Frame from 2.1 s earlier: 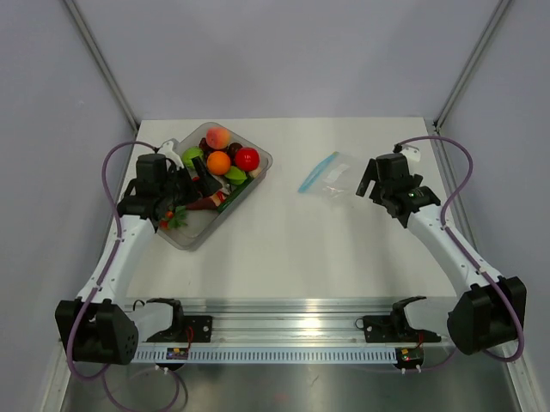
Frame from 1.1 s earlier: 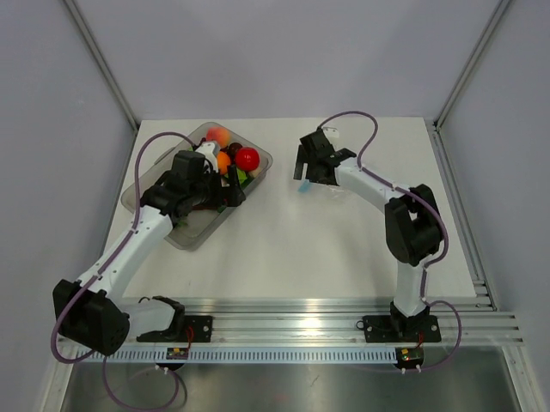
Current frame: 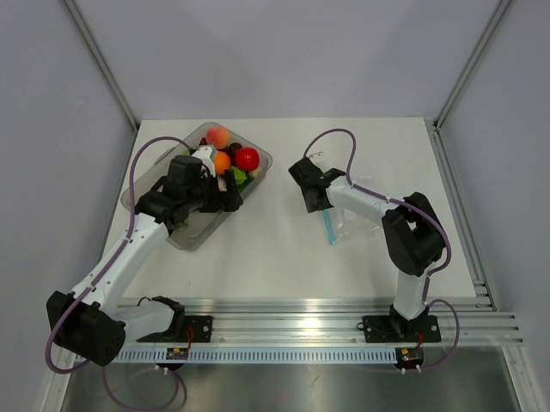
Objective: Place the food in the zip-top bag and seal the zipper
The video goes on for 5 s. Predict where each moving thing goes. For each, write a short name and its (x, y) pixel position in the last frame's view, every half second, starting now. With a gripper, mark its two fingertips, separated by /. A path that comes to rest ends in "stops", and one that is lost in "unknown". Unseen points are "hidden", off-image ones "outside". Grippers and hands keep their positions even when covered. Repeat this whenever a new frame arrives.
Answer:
clear zip-top bag with blue zipper: (351, 210) (351, 211) (353, 211) (354, 211) (355, 212) (356, 213) (348, 215) (325, 218) (306, 219) (297, 219) (294, 218)
robot's left gripper: (213, 201)/(242, 201) (213, 204)/(241, 203) (213, 206)/(241, 206) (213, 206)/(241, 206) (213, 209)/(241, 209) (216, 211)/(243, 211) (221, 214)/(249, 214) (260, 209)/(282, 209) (273, 214)/(291, 213) (283, 219)/(283, 219) (278, 220)/(278, 220)
robot's right gripper: (320, 206)/(339, 201) (322, 210)/(336, 205) (331, 213)/(331, 213) (323, 217)/(340, 211) (331, 220)/(343, 215) (338, 218)/(338, 218) (335, 216)/(335, 216) (310, 212)/(310, 212) (297, 215)/(297, 215) (301, 215)/(301, 215) (310, 213)/(310, 213)

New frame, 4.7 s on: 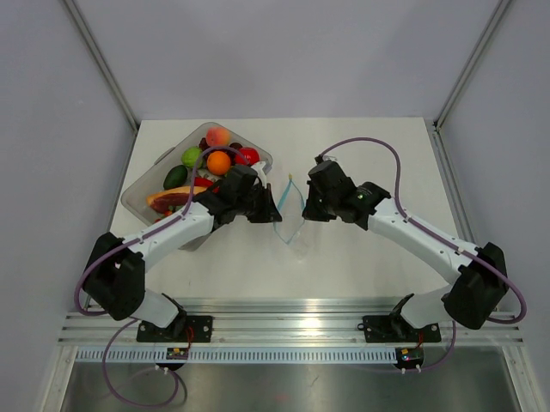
clear zip-top bag with blue zipper: (295, 218) (294, 219) (293, 218) (294, 215) (299, 211) (309, 210) (311, 210) (310, 210) (310, 210) (308, 208) (288, 199)
robot's left gripper: (281, 218)/(281, 218) (275, 221)/(275, 221) (273, 222)/(273, 222) (276, 221)/(276, 221) (275, 205)/(287, 207) (269, 177)/(289, 180) (237, 165)/(261, 164) (236, 154)/(262, 153) (236, 159)/(261, 160) (236, 161)/(257, 162) (227, 147)/(250, 148)
robot's right gripper: (304, 214)/(304, 214) (313, 212)/(313, 212) (315, 214)/(315, 214) (310, 213)/(310, 213) (317, 207)/(317, 207) (319, 200)/(319, 200) (317, 201)/(317, 201) (316, 201)/(316, 201) (314, 201)/(314, 201) (314, 201)/(314, 201) (291, 193)/(291, 193)

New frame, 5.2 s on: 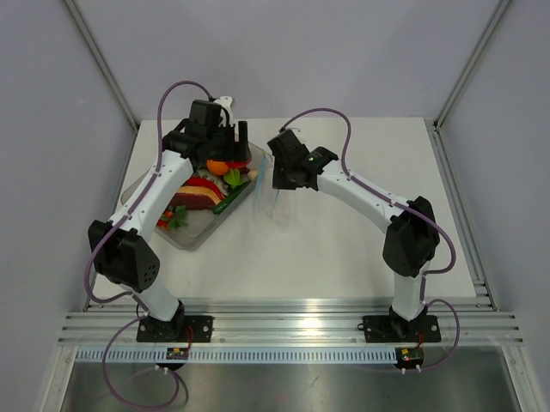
clear zip-top bag with blue zipper: (276, 193) (269, 190) (268, 190) (266, 190) (265, 189) (264, 188) (262, 188) (259, 187) (250, 194) (249, 191) (250, 189)
red tomato: (238, 157) (246, 170) (248, 179) (245, 182) (245, 183) (246, 188) (245, 193) (242, 190) (244, 199) (256, 197) (255, 198)
robot's left gripper: (225, 154)/(249, 155) (235, 167)/(256, 167) (239, 180)/(259, 179) (235, 182)/(256, 180) (236, 184)/(257, 182) (234, 184)/(258, 181) (234, 184)/(258, 181) (227, 178)/(253, 175) (236, 161)/(259, 159) (219, 175)/(241, 170) (224, 188)/(238, 184)
robot's right gripper: (278, 185)/(278, 185) (265, 183)/(265, 183) (264, 184)/(264, 184) (261, 182)/(261, 182) (259, 182)/(259, 182) (258, 180)/(258, 180) (257, 179)/(257, 179) (254, 175)/(254, 175) (246, 182)/(246, 182) (253, 181)/(253, 181) (251, 178)/(251, 178)

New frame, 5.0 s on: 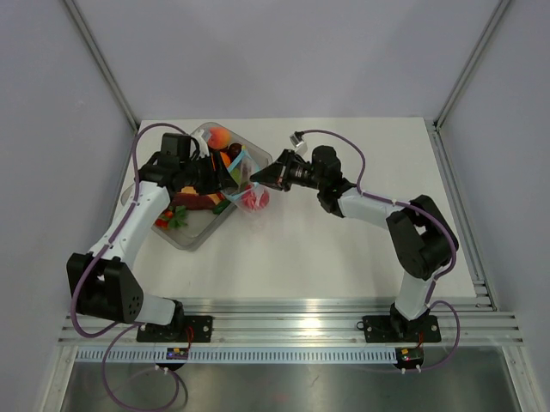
clear zip-top bag with blue zipper: (250, 189) (264, 197) (286, 211) (287, 211) (287, 211) (287, 211) (287, 211) (280, 205) (259, 191) stops
red tomato: (255, 198) (269, 205) (292, 217) (292, 215) (293, 215) (293, 215) (293, 215) (285, 210) (263, 199) (266, 201) (268, 202)
orange: (218, 164) (218, 164) hidden (218, 164) (218, 164) (220, 164) (218, 164) (208, 162) (220, 164) (239, 173) (247, 182)
robot's left gripper: (225, 189)/(237, 185) (244, 191)/(245, 191) (231, 164)/(253, 161) (206, 160)/(232, 155) (207, 164)/(232, 158) (209, 164)/(232, 158) (208, 165)/(228, 161) (196, 157)/(218, 153) (208, 161)/(229, 158) (233, 166)/(252, 163) (237, 176)/(256, 172)
robot's right gripper: (251, 178)/(251, 178) (278, 180)/(278, 180) (294, 201)/(294, 201) (295, 199)/(295, 199) (295, 200)/(295, 200) (295, 200)/(295, 200) (296, 199)/(296, 199) (291, 196)/(291, 196) (263, 181)/(263, 181) stops

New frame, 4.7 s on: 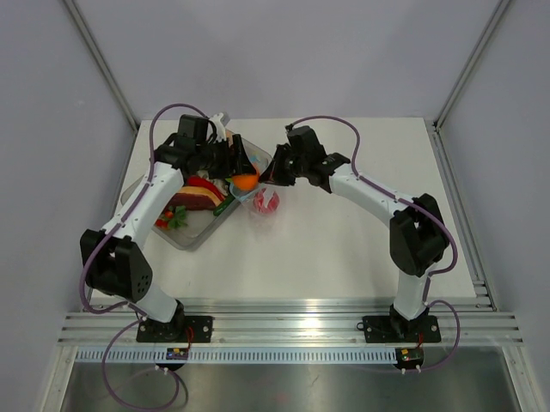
clear zip-top bag with blue zipper: (260, 191) (261, 194) (260, 197) (259, 200) (267, 195) (289, 216) (285, 192) (287, 193) (292, 216) stops
red tomato: (266, 201) (269, 203) (271, 201) (273, 201) (278, 199) (300, 218) (288, 188) (289, 187) (294, 212) stops
orange: (245, 178) (248, 185) (252, 198) (256, 204) (263, 202) (284, 225) (284, 209) (284, 212) (293, 235) stops
robot's left gripper: (236, 174)/(255, 171) (240, 180)/(259, 176) (238, 175)/(263, 173) (222, 191)/(243, 188) (242, 196)/(242, 196) (270, 209)/(270, 209) (272, 177)/(272, 177) (281, 194)/(281, 194) (280, 205)/(280, 205) stops
robot's right gripper: (260, 180)/(260, 180) (262, 185)/(262, 185) (261, 184)/(261, 184) (263, 184)/(263, 184) (268, 186)/(268, 186) (286, 208)/(286, 208) (298, 189)/(298, 189) (299, 201)/(299, 201) (305, 210)/(305, 210) (305, 204)/(305, 204) (305, 204)/(305, 204)

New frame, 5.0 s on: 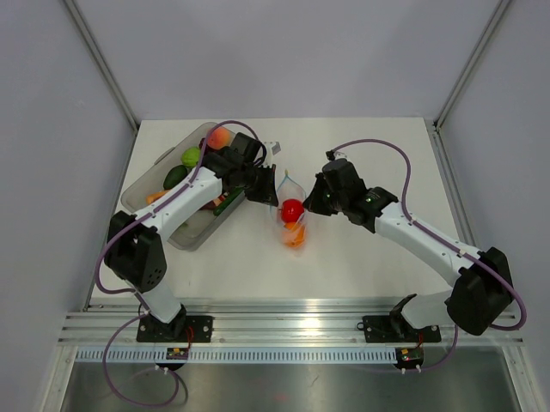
orange: (294, 235) (296, 230) (297, 228) (295, 229) (296, 229) (297, 229) (297, 229) (297, 229) (297, 230) (305, 228) (305, 229)
green starfruit: hidden (234, 176) (234, 176) (234, 176) (236, 176) (236, 179) (230, 174) (256, 186) (275, 199) (282, 214) (282, 217)
robot's left gripper: (278, 204)/(278, 204) (263, 169)/(286, 171) (217, 145)/(241, 140) (222, 170)/(240, 166) (228, 175)/(246, 172) (232, 175)/(239, 174) (226, 168)/(234, 168) (250, 182)/(258, 182) (270, 193)/(277, 193) (271, 189)/(292, 189) (252, 163)/(270, 163)
robot's right gripper: (305, 204)/(305, 204) (300, 198)/(300, 198) stops

